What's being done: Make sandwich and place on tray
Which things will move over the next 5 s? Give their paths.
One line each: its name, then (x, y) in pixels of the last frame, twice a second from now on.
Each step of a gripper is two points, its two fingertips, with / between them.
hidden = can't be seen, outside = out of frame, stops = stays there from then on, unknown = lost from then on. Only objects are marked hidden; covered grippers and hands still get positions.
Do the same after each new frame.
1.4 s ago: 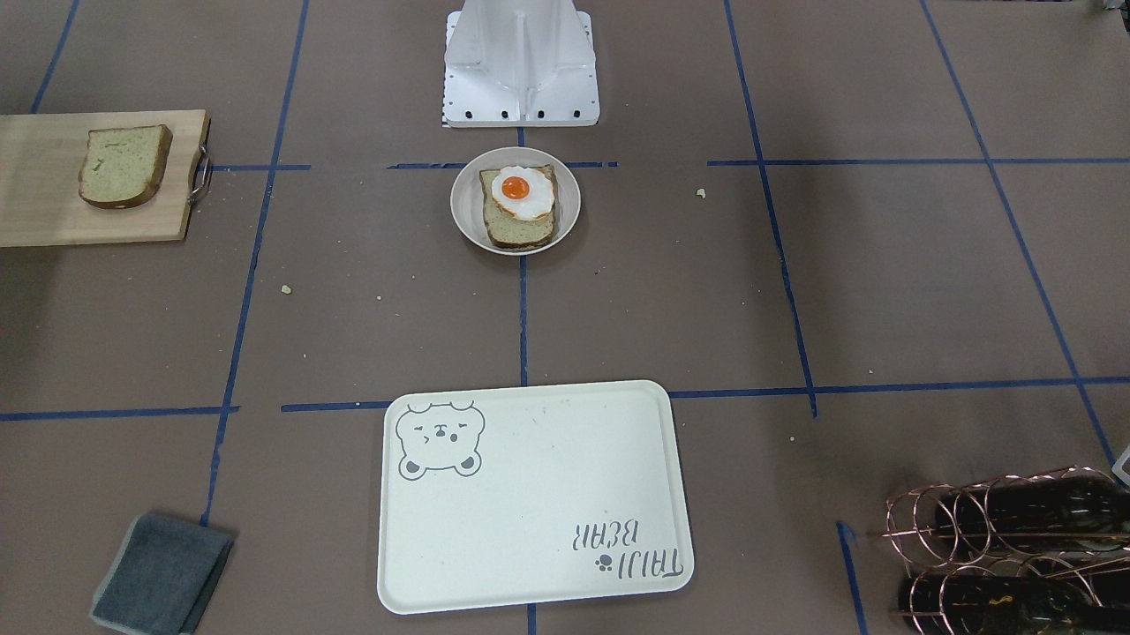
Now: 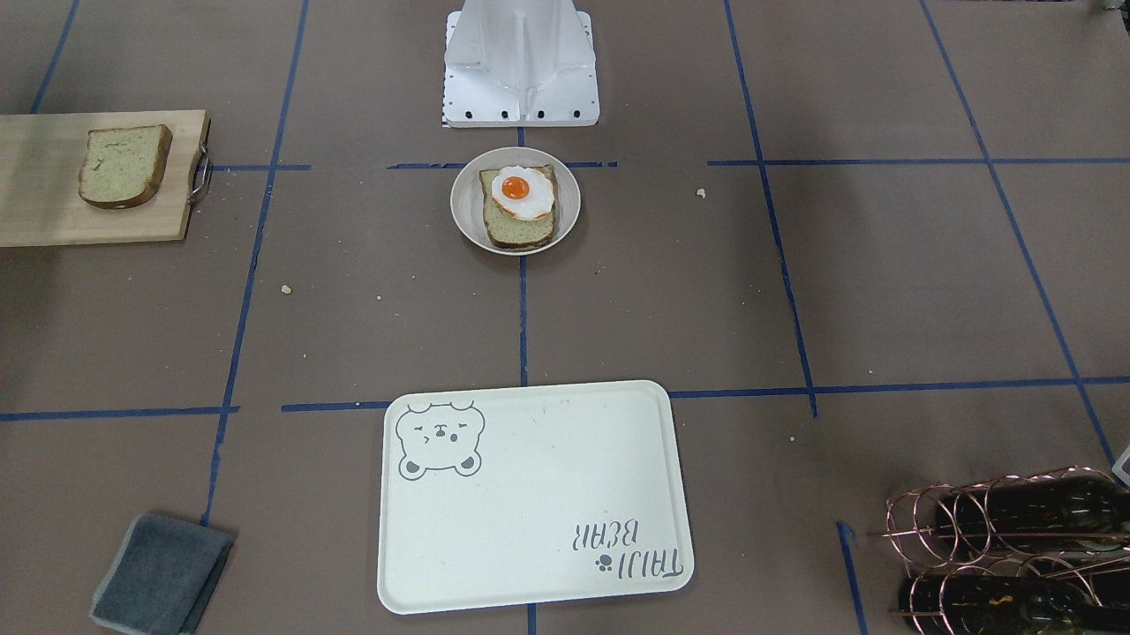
plain bread slice: (125, 166) (125, 166) (125, 166) (125, 166) (125, 166) (125, 166) (129, 164) (134, 163) (152, 155) (200, 153) (283, 162)
robot's right gripper: outside (9, 215)/outside (50, 176)/outside (99, 177)/(55, 185) (104, 175)/(65, 182) (99, 169)/(68, 175) (106, 170)/(80, 177) (100, 173)/(95, 174) (111, 160)/(107, 161) (154, 145)/(152, 147) (254, 173)/(253, 174)

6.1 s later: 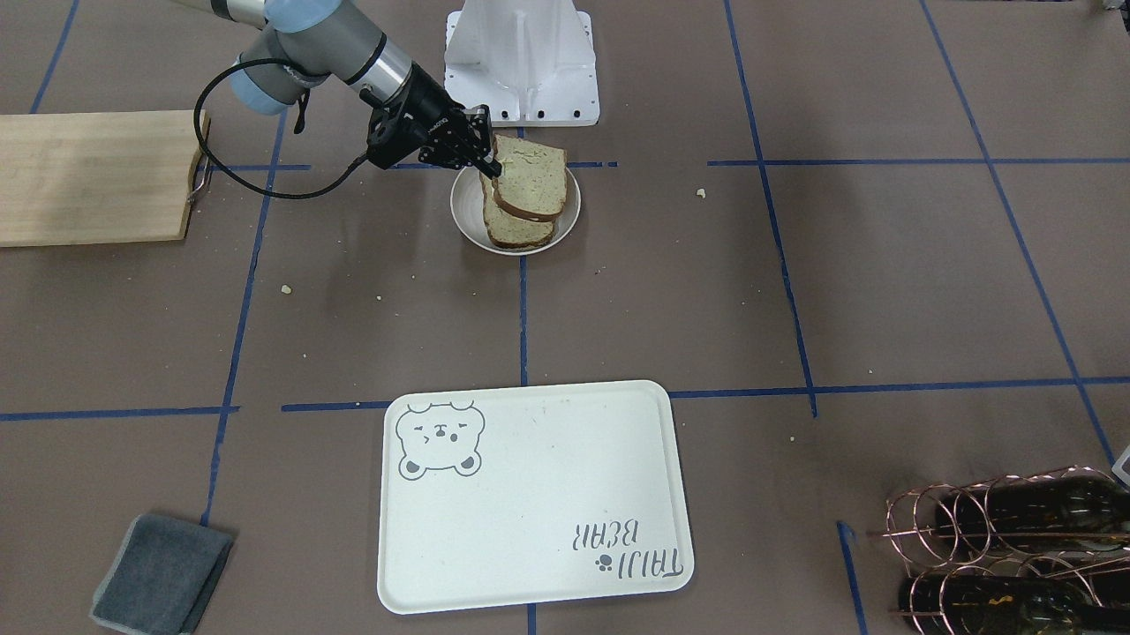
plain bread slice: (530, 178) (521, 188) (516, 193) stops
robot's left gripper: outside outside outside outside outside (1093, 214)/(1014, 167) (814, 197)/(752, 168) (659, 184)/(623, 181) (604, 204)/(583, 205) (583, 200)/(562, 201) (577, 199)/(566, 200)
robot's right gripper: (499, 177)/(497, 178) (488, 186)/(484, 188) (483, 193)/(459, 204) (410, 247)/(353, 257) (193, 287)/(118, 300) outside outside outside stops

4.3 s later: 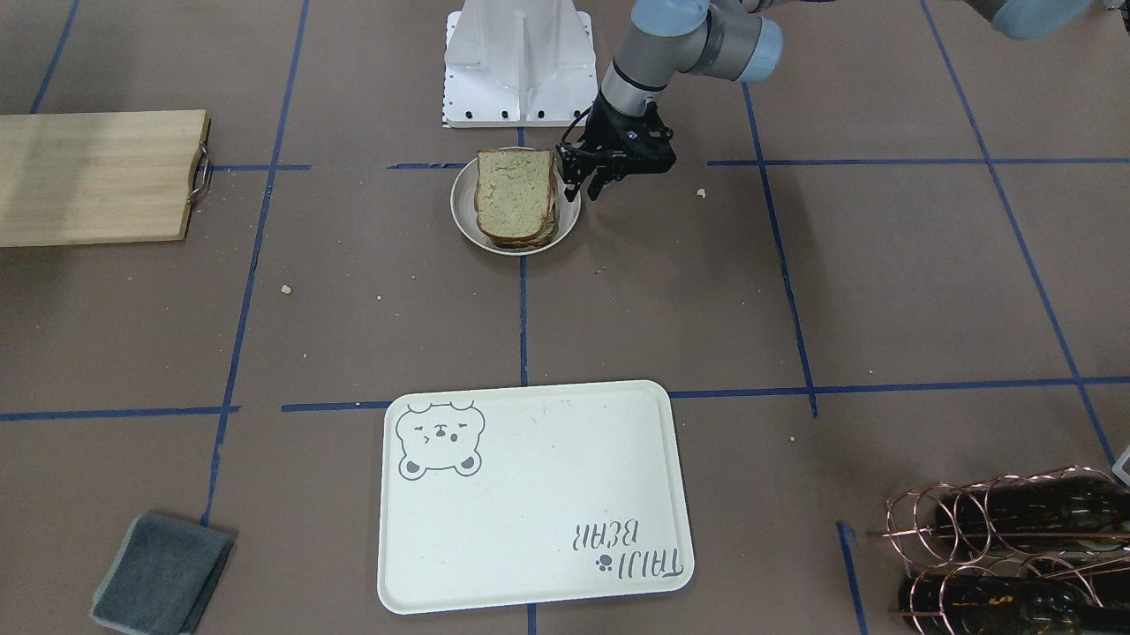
plain bread slice: (514, 194) (513, 198) (511, 203) (511, 215) (517, 272) (524, 330) (516, 446) (520, 502) (523, 515) stops
round white plate: (516, 201) (514, 205) (513, 208) (514, 219) (524, 274) (535, 329) (533, 444) (531, 496) (531, 506) stops
egg-topped bread slice: (519, 206) (518, 210) (518, 214) (519, 225) (527, 280) (536, 334) (533, 447) (530, 497) (530, 506) stops
fried egg: hidden hidden hidden hidden hidden (542, 328) (539, 434) hidden hidden hidden hidden
robot's left gripper: (590, 200)/(568, 201) (578, 197)/(560, 198) (575, 202)/(572, 202) (569, 198)/(567, 198) (572, 201)/(570, 202) (605, 294)/(602, 295) (608, 424)/(605, 424) (605, 481)/(602, 481) (641, 476)/(593, 477) (764, 396)/(689, 388) (983, 296)/(895, 274)

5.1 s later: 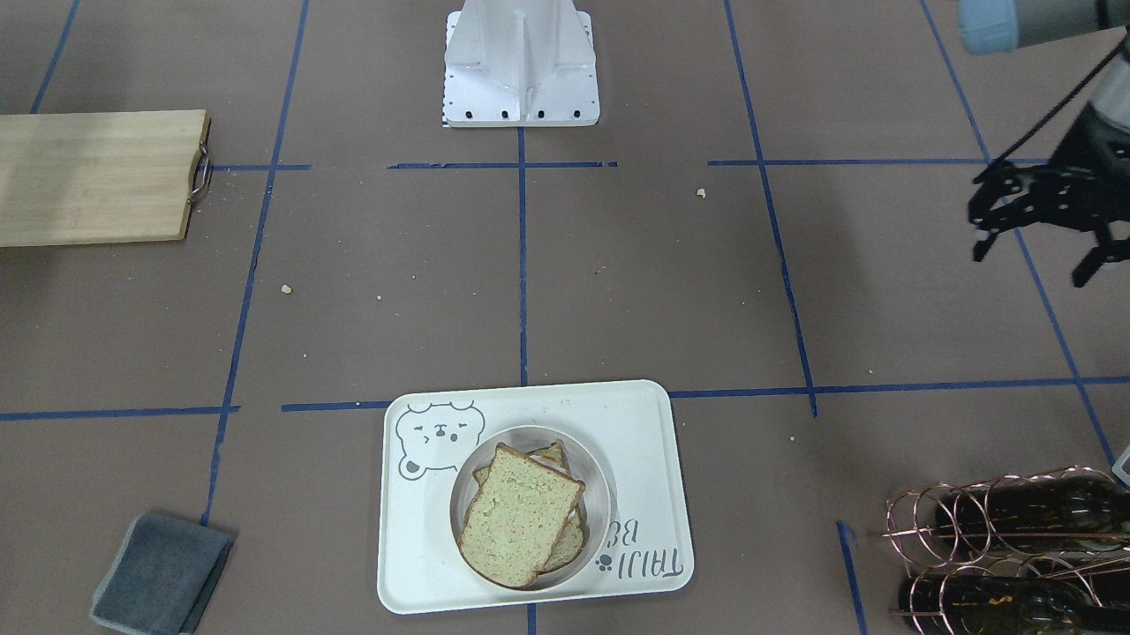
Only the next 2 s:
robot's left gripper: (1071, 282)/(979, 259) outside outside outside outside

